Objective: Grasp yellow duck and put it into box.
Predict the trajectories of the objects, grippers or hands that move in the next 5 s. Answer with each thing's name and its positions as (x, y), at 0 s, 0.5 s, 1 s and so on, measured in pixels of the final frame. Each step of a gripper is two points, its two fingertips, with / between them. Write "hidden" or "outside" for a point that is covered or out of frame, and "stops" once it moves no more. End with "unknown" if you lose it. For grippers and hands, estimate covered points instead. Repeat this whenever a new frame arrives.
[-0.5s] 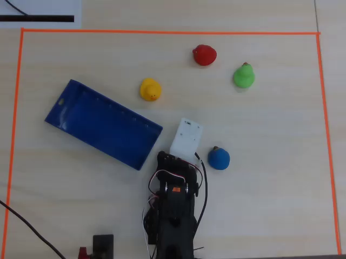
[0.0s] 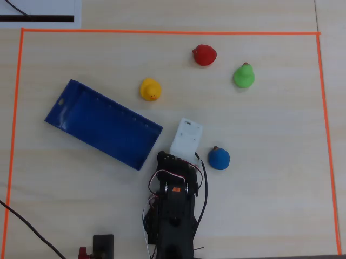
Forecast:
yellow rubber duck: (150, 90) (150, 90) (150, 90) (150, 90) (150, 90) (150, 90) (150, 90) (150, 90) (164, 90) (134, 124) hidden
gripper: (176, 160)/(165, 155) (176, 160)/(165, 155) (176, 160)/(165, 155) (175, 160)/(164, 155) (175, 160)/(167, 156) (179, 151)/(156, 141) (168, 102)/(138, 86) (165, 99)/(139, 84) (167, 96)/(163, 93) (133, 131)/(129, 129) (112, 139)/(109, 138)

